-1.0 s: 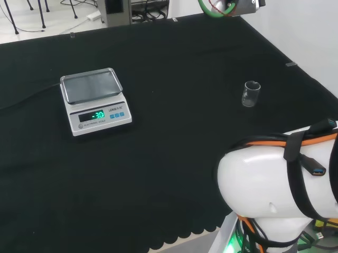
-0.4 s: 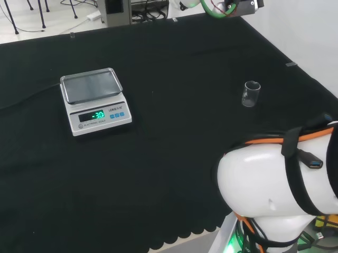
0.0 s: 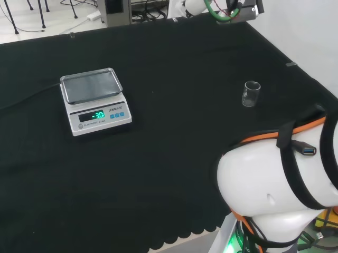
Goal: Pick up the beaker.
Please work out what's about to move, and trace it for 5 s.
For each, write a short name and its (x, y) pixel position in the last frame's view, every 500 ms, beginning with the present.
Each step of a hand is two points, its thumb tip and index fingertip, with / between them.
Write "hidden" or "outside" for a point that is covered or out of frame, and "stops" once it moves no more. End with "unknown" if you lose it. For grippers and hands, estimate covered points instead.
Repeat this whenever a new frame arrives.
white five-fingered robot hand: (180, 11)/(185, 0) (195, 26)/(200, 2) (212, 36)/(217, 14) (225, 32)/(229, 11) (237, 29)/(242, 9) (249, 25)/(255, 6) (245, 43)/(249, 23) (241, 61)/(244, 41) (237, 79)/(238, 58) (241, 88)/(242, 68) (245, 92)/(246, 73)

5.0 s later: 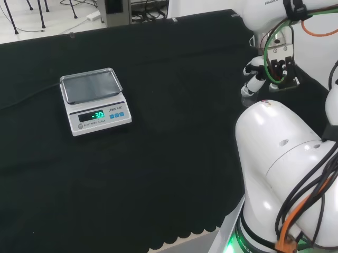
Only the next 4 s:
small clear glass beaker: (251, 94) (251, 94) (251, 94) (249, 96) (247, 95) (245, 90) (243, 84) (240, 79) (238, 74)
white five-fingered robot hand: (245, 92)/(246, 73) (242, 96)/(243, 78) (243, 99)/(245, 84) (243, 97)/(244, 86) (242, 96)/(243, 86) (240, 92)/(241, 81) (237, 86)/(239, 74) (235, 81)/(236, 69) (232, 76)/(233, 63)

